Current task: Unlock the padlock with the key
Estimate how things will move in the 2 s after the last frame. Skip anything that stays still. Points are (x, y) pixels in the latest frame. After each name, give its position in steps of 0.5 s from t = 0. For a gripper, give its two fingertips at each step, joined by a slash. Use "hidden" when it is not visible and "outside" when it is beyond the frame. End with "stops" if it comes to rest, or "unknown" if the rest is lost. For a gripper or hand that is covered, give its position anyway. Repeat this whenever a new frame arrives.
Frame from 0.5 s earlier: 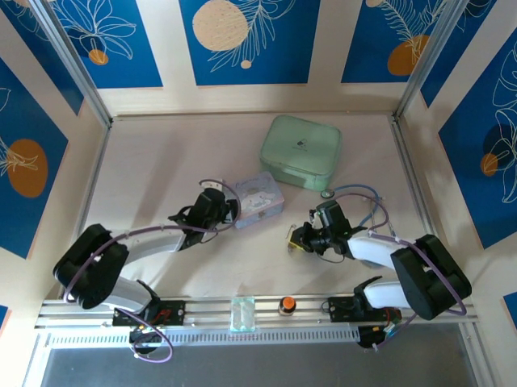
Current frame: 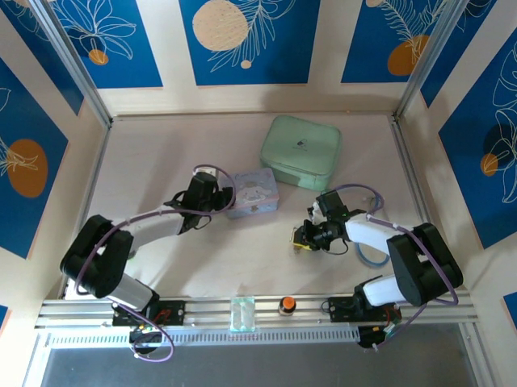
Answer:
robot's left gripper: (209, 193)/(229, 192) (191, 180)/(219, 179) (143, 197)/(173, 198) (140, 191)/(169, 188) (148, 185)/(176, 185)
robot's right gripper: (295, 242)/(299, 244) (294, 235)/(311, 239) (330, 191)/(354, 193) (342, 186)/(364, 190) (329, 176)/(355, 176)

